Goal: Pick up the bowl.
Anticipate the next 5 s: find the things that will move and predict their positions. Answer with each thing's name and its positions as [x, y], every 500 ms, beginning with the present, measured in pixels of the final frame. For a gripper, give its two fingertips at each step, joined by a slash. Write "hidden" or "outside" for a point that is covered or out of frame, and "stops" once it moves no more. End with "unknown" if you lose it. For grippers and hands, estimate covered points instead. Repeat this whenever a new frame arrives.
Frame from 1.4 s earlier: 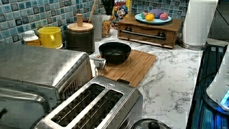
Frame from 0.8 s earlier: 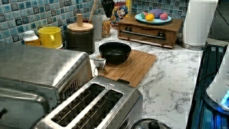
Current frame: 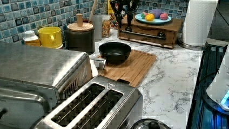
black bowl: [115, 53] [115, 53] [115, 53] [115, 53] [115, 53] [114, 48] [110, 41] [107, 33] [100, 28] [95, 29] [94, 29]
black robot gripper: [120, 28]/[129, 27] [121, 29]/[130, 28] [126, 39]/[135, 38] [126, 46]/[134, 45] [127, 50]/[132, 50] [126, 45]/[128, 45] [123, 37]/[125, 37] [120, 29]/[123, 29] [114, 23]/[116, 23] [108, 23]/[110, 23] [107, 24]/[109, 24]

